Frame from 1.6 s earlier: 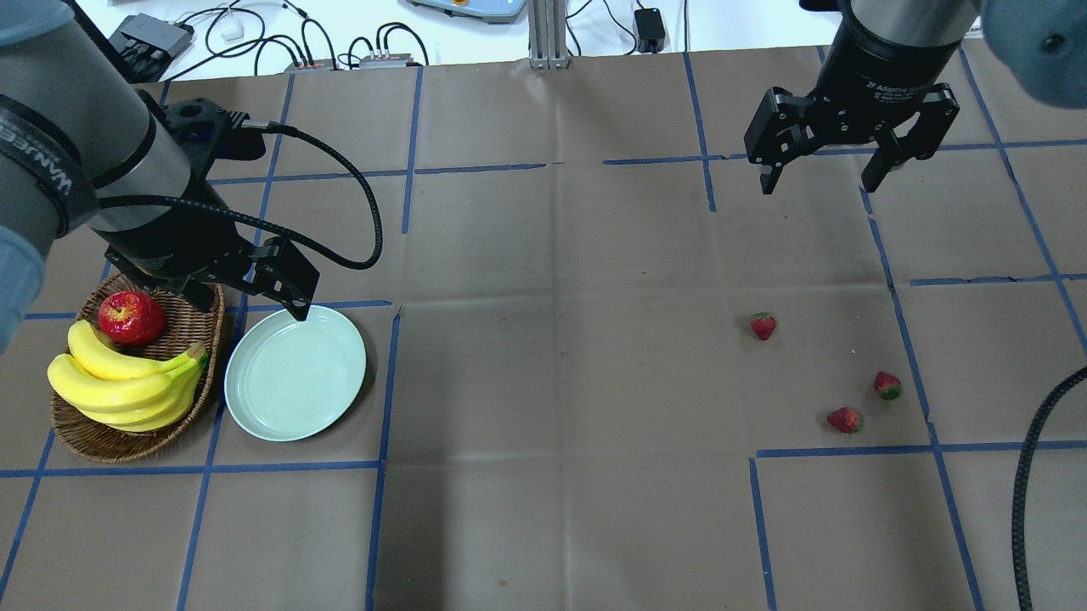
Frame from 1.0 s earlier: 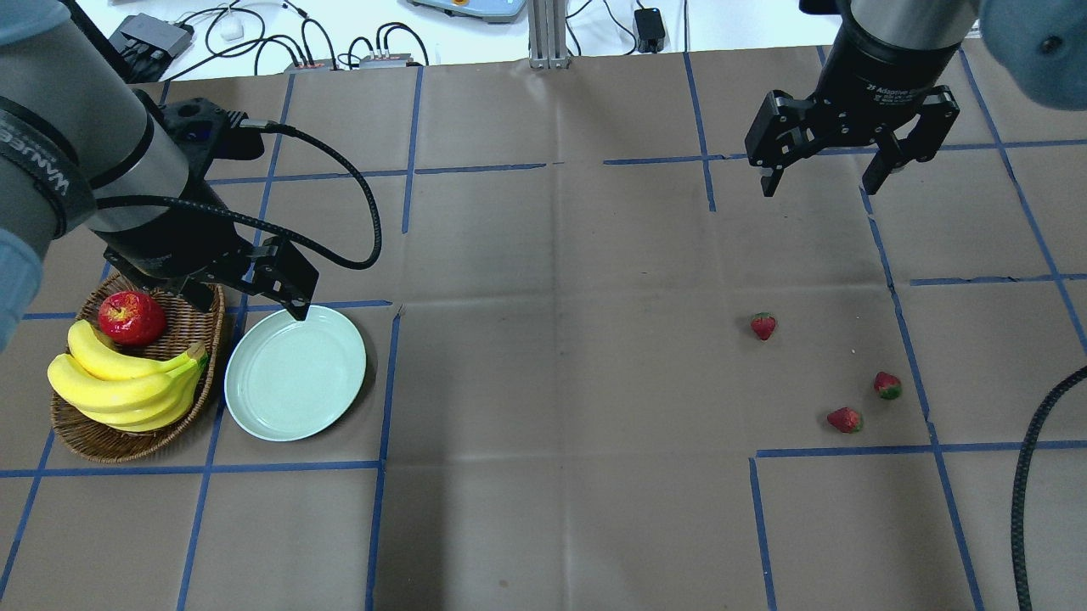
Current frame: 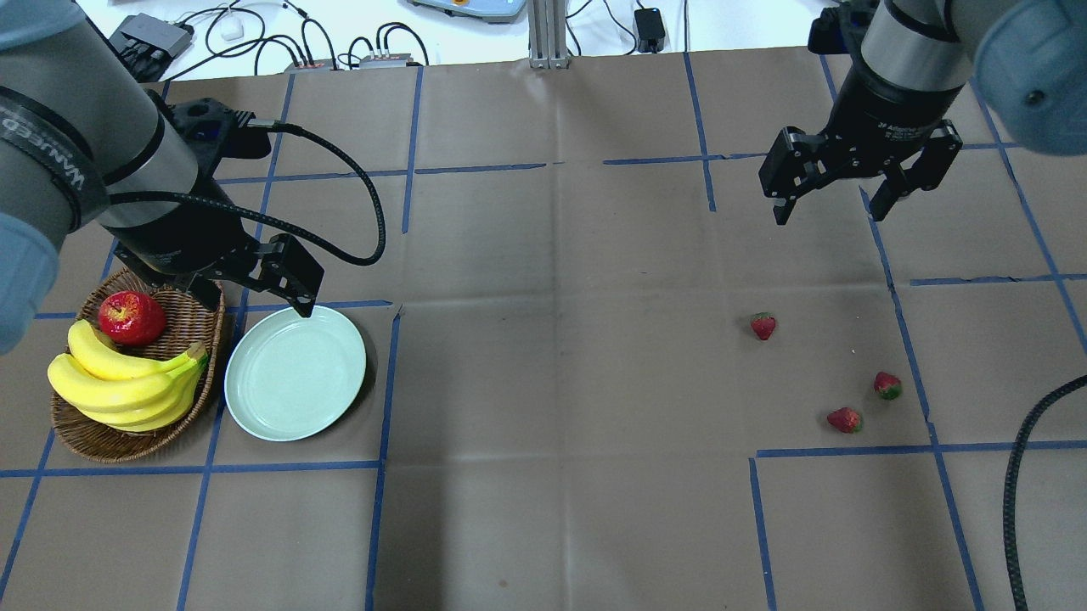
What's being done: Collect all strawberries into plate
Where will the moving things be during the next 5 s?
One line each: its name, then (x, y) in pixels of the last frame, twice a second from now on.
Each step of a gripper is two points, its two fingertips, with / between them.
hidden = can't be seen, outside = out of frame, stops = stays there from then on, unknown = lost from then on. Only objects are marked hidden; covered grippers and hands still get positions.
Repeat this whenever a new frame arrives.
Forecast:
red strawberry: (763, 326) (763, 326) (763, 326) (763, 326) (764, 325) (766, 324) (742, 302) (586, 291) (551, 313) stops
robot's left gripper: (221, 304)/(308, 311) (223, 305)/(310, 311) (222, 304)/(309, 311) (223, 304)/(310, 311) (224, 304)/(311, 311) (225, 304)/(312, 310) (226, 304)/(313, 310) (226, 305)/(313, 311) (223, 306)/(310, 313) (236, 319)/(320, 325) (262, 316)/(341, 319)
robot's right gripper: (780, 218)/(869, 216) (772, 272)/(848, 265) (762, 316)/(828, 312) (748, 323)/(809, 320) (743, 329)/(795, 326) (753, 323)/(775, 322) (718, 295)/(739, 294) (567, 287)/(589, 287) (537, 318)/(557, 317) (534, 310)/(572, 309) (601, 275)/(668, 271)

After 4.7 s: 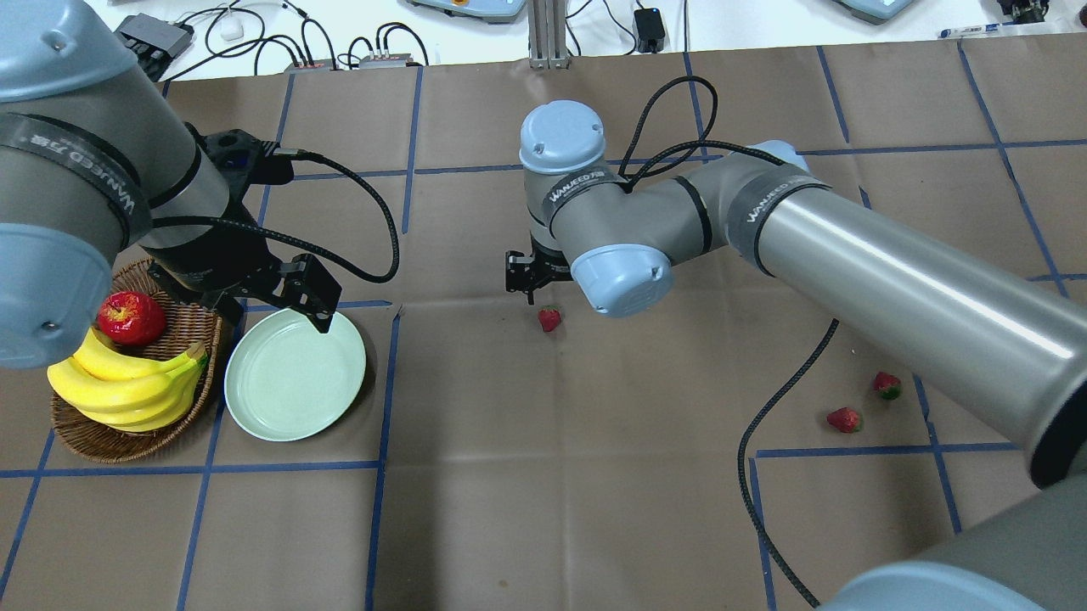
red strawberry: (547, 319) (547, 319) (547, 319) (547, 319) (547, 319) (546, 318) (544, 316) (518, 305) (432, 320) (338, 353) (263, 380)
red strawberry: (844, 419) (844, 419) (844, 419) (844, 419) (844, 419) (846, 420) (848, 421) (851, 413) hidden hidden (726, 282)
robot's left gripper: (244, 322)/(326, 327) (282, 310)/(360, 312) (403, 289)/(471, 294) (483, 290)/(546, 294) (504, 303)/(563, 306) (518, 315)/(573, 314) (529, 321)/(568, 319) (528, 308)/(549, 308) (409, 325)/(431, 328) (291, 371)/(313, 375) (260, 380)/(281, 384)
robot's right gripper: (538, 298)/(595, 297) (653, 280)/(723, 275) (791, 339)/(860, 331) (815, 389)/(881, 378) (810, 402)/(873, 394) (812, 424)/(874, 416) (814, 432)/(872, 424) (829, 427)/(854, 423) (845, 385)/(870, 382) (825, 330)/(851, 327) (700, 289)/(726, 287)

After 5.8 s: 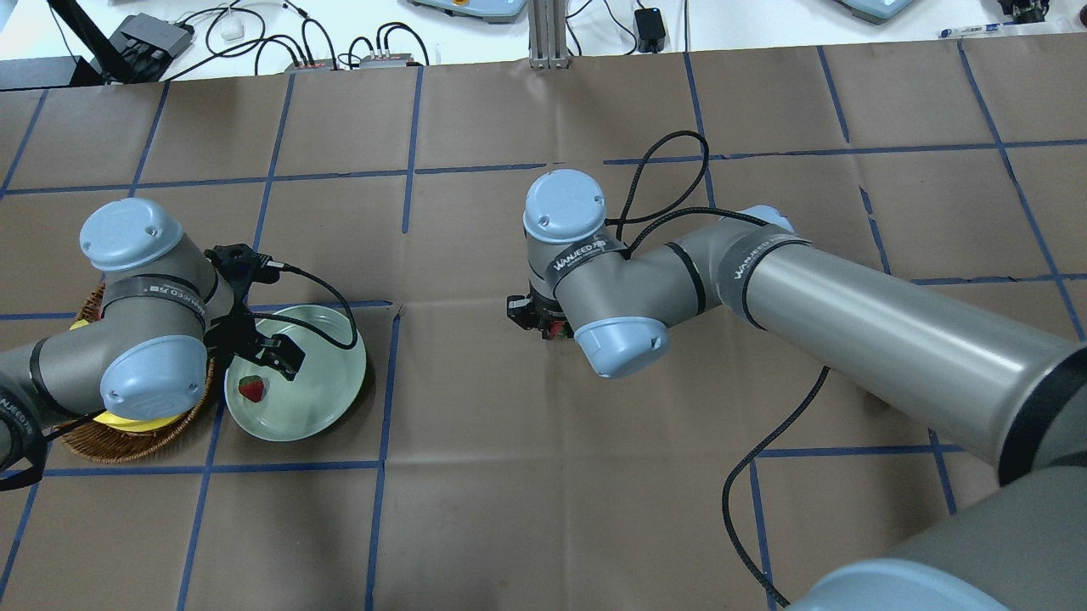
red strawberry: (554, 326) (546, 324) (543, 326) (543, 326) (543, 326) (543, 326) (543, 326) (539, 321) (488, 313) (375, 331) (288, 372)
red strawberry: hidden hidden (887, 385) (887, 385) (887, 385) (887, 385) (887, 385) (887, 385) (888, 385) (883, 357) (860, 302)
robot's left gripper: (235, 366)/(293, 378) (245, 353)/(303, 364) (278, 336)/(337, 343) (360, 315)/(423, 314) (477, 318)/(538, 315) (512, 328)/(569, 325) (521, 331)/(573, 328) (536, 328)/(558, 327) (439, 312)/(461, 314) (308, 349)/(329, 354) (277, 367)/(305, 373)
robot's right gripper: (549, 330)/(572, 330) (533, 322)/(568, 323) (544, 302)/(607, 303) (681, 286)/(749, 280) (834, 310)/(904, 302) (865, 361)/(930, 352) (852, 382)/(915, 374) (860, 389)/(908, 383) (876, 393)/(904, 389) (897, 367)/(920, 364) (841, 306)/(866, 305)

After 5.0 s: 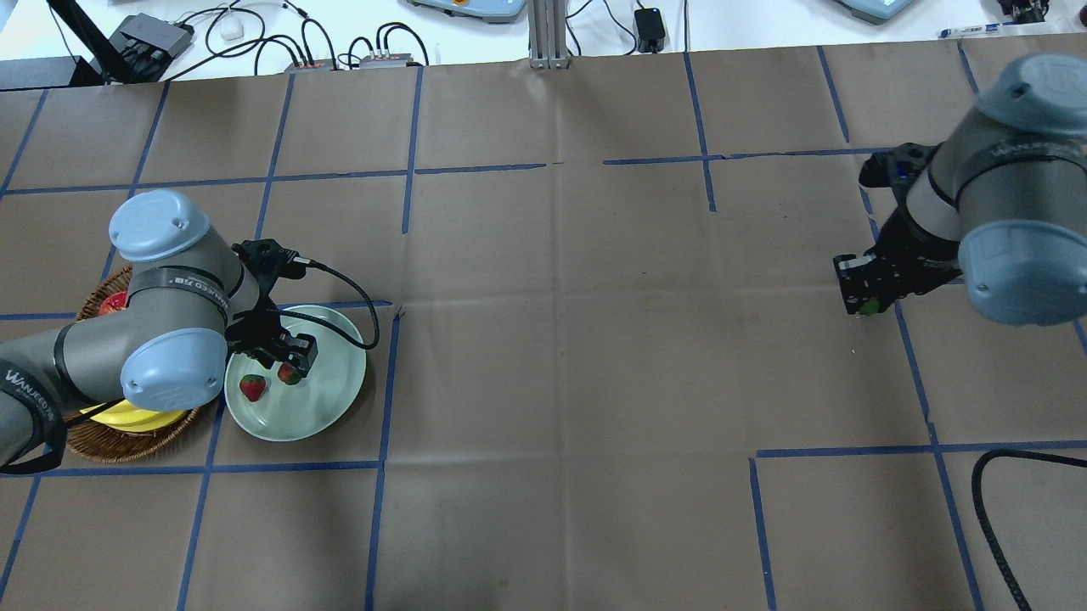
red strawberry: (868, 302) (727, 299) (574, 314) (552, 328) (552, 328) (552, 328) (552, 328) (552, 328) (549, 327) (510, 314) (472, 318)
robot's left gripper: (279, 367)/(304, 373) (260, 355)/(318, 368) (285, 347)/(345, 355) (306, 347)/(366, 351) (330, 334)/(392, 336) (413, 323)/(474, 319) (514, 320)/(574, 313) (527, 326)/(582, 322) (544, 328)/(570, 326) (528, 314)/(547, 313) (396, 317)/(416, 320)
robot's right gripper: (849, 308)/(873, 307) (680, 301)/(704, 302) (554, 324)/(575, 326) (543, 326)/(571, 330) (551, 290)/(615, 297) (691, 251)/(769, 254) (766, 237)/(855, 238) (772, 222)/(865, 223) (774, 220)/(867, 221) (770, 219)/(864, 214) (776, 217)/(870, 209)

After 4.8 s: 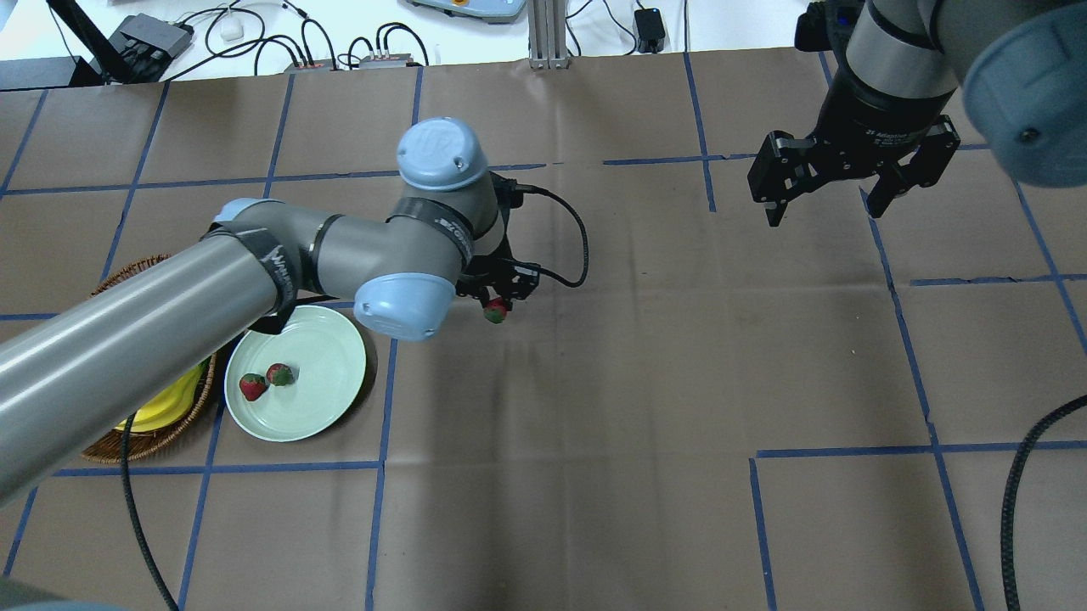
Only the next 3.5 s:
red strawberry: (496, 309) (426, 334) (357, 360) (338, 367) stops
robot's left gripper: (446, 306)/(466, 309) (325, 350)/(345, 354) (301, 373)/(323, 377) (270, 340)/(324, 348) (266, 284)/(333, 290) (278, 235)/(364, 243) (275, 247)/(361, 257) (278, 270)/(361, 279)

